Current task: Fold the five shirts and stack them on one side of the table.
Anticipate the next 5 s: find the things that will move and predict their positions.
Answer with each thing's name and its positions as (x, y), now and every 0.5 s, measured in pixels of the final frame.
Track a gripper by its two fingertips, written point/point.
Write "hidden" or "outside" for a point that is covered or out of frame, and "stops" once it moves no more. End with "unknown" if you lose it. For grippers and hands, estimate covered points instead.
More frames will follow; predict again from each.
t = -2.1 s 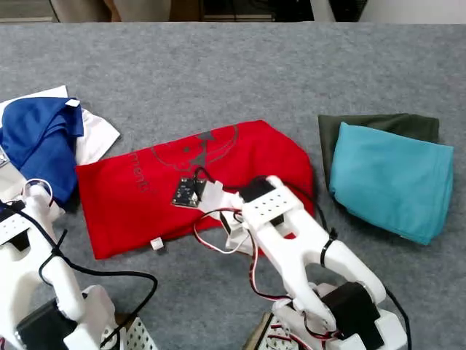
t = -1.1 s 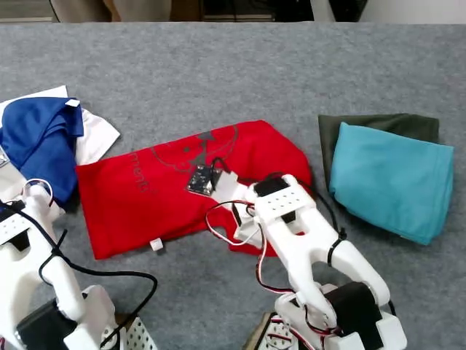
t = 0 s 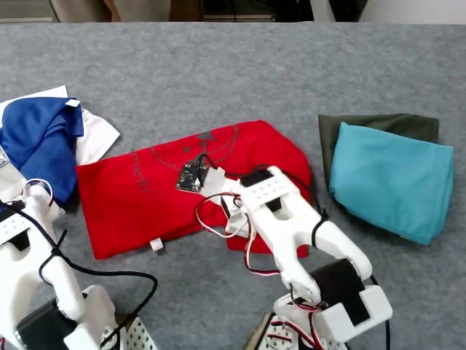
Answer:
left gripper: (58, 209)/(55, 204) (58, 209)/(55, 204) (58, 209)/(55, 204) (58, 209)/(55, 204) (58, 209)/(55, 204) (58, 209)/(55, 204) (58, 209)/(55, 204) (63, 202)/(60, 202) (78, 193)/(73, 196) (82, 184)/(76, 188) (81, 176)/(75, 180)
right gripper: (247, 225)/(249, 217) (244, 220)/(245, 214) (244, 218)/(246, 212) (245, 215)/(246, 209) (248, 225)/(249, 219) (251, 236)/(253, 229) (253, 240)/(255, 232) (259, 192)/(264, 183) (276, 144)/(283, 136) (286, 126)/(292, 118) (281, 120)/(287, 113)

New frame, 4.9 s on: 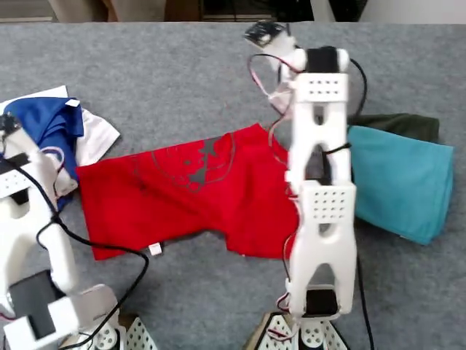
left gripper: (76, 177)/(70, 181) (102, 174)/(96, 177) (95, 169)/(89, 173) (87, 165)/(81, 168) (76, 182)/(70, 186) (74, 188)/(68, 192) stops
right gripper: (286, 115)/(293, 108) (258, 137)/(264, 131) (273, 126)/(278, 120) (287, 119)/(293, 113) (287, 196)/(292, 185) (280, 241)/(285, 224) (273, 260)/(279, 239) (270, 254)/(274, 237) (267, 241)/(269, 231) (264, 223)/(266, 215) (259, 203)/(261, 197)

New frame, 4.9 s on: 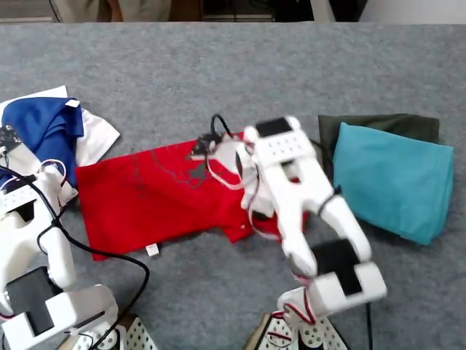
red printed T-shirt: (194, 189) (188, 186) stops
left gripper: (74, 189)/(68, 192) (74, 189)/(68, 192) (74, 189)/(68, 192) (74, 189)/(68, 192) (74, 189)/(68, 192) (74, 189)/(68, 192) (74, 189)/(68, 192) (71, 190)/(65, 194) (69, 199)/(62, 204) (75, 205)/(59, 215) (91, 205)/(66, 217)
right gripper: (261, 209)/(263, 203) (250, 180)/(252, 175) (251, 166)/(254, 156) (260, 159)/(264, 144) (250, 180)/(254, 164) (236, 172)/(239, 160) (230, 159)/(234, 150) (247, 169)/(251, 159) (273, 193)/(279, 183) (287, 168)/(298, 157) (292, 146)/(307, 137)

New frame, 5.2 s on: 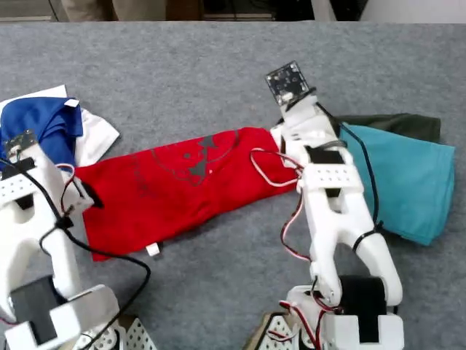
red printed T-shirt: (186, 185) (184, 186) (181, 187) (178, 185) (188, 182) (209, 179) (223, 176) stops
left gripper: (102, 205)/(73, 217) (97, 208)/(76, 217) (93, 211)/(79, 217) (83, 195)/(75, 199) (103, 169)/(98, 172) (184, 158)/(178, 159) (243, 151)/(237, 150) (266, 149)/(253, 148) (258, 121)/(237, 122) (115, 89)/(102, 96) (70, 159)/(58, 167)
right gripper: (293, 144)/(309, 136) (292, 150)/(308, 142) (291, 156)/(307, 149) (306, 137)/(322, 130) (342, 93)/(360, 90) (366, 84)/(385, 83) (380, 79)/(400, 79) (380, 79)/(400, 79) (374, 79)/(394, 79) (277, 127)/(291, 116) (240, 148)/(252, 136)

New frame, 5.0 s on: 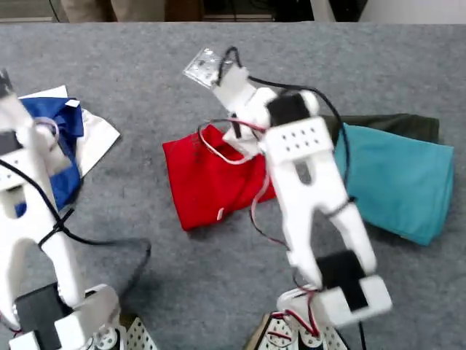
left gripper: (70, 159)/(58, 167) (84, 181)/(74, 188) stops
right gripper: (240, 148)/(252, 136) (222, 142)/(232, 130) (218, 143)/(228, 130) (217, 145)/(225, 132) (208, 156)/(214, 144) (199, 160)/(204, 152) (226, 166)/(229, 160) (266, 173)/(270, 168) (263, 161)/(267, 155) (248, 143)/(253, 138) (253, 122)/(258, 117)

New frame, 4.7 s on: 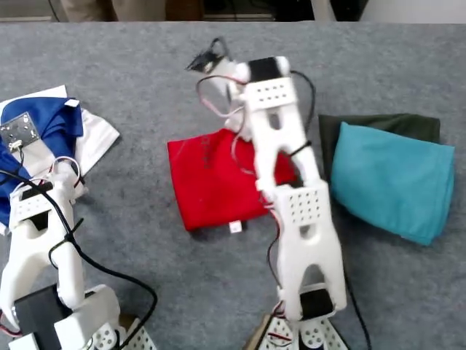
red printed T-shirt: (231, 176) (231, 174) (231, 174) (231, 174) (231, 174) (231, 173) (231, 173) (231, 173) (232, 174) (239, 165) (251, 150)
right gripper: (242, 136)/(247, 131) (261, 113)/(266, 108) (257, 125)/(264, 118) (256, 133)/(262, 127) (261, 126)/(267, 120) (267, 128)/(275, 120) (277, 177)/(289, 167) (261, 185)/(276, 176) (249, 179)/(261, 174) (252, 165)/(262, 162) (264, 146)/(274, 144)

